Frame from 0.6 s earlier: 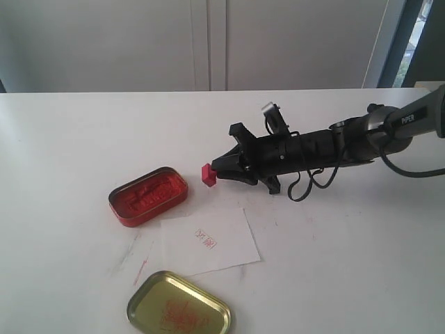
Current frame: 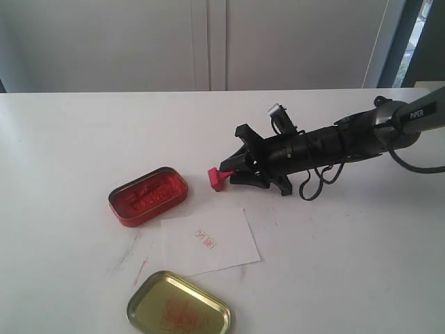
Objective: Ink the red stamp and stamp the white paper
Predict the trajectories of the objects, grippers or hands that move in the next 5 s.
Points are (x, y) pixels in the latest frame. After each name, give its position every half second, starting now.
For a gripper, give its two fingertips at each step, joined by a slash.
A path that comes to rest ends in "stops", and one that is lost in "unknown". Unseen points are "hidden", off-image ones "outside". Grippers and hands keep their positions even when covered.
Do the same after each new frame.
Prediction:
robot's right gripper: (217, 169)/(227, 181) (246, 175)/(257, 186) (284, 196)/(284, 196) (334, 204)/(334, 204) (413, 207)/(413, 207) outside outside outside outside outside outside

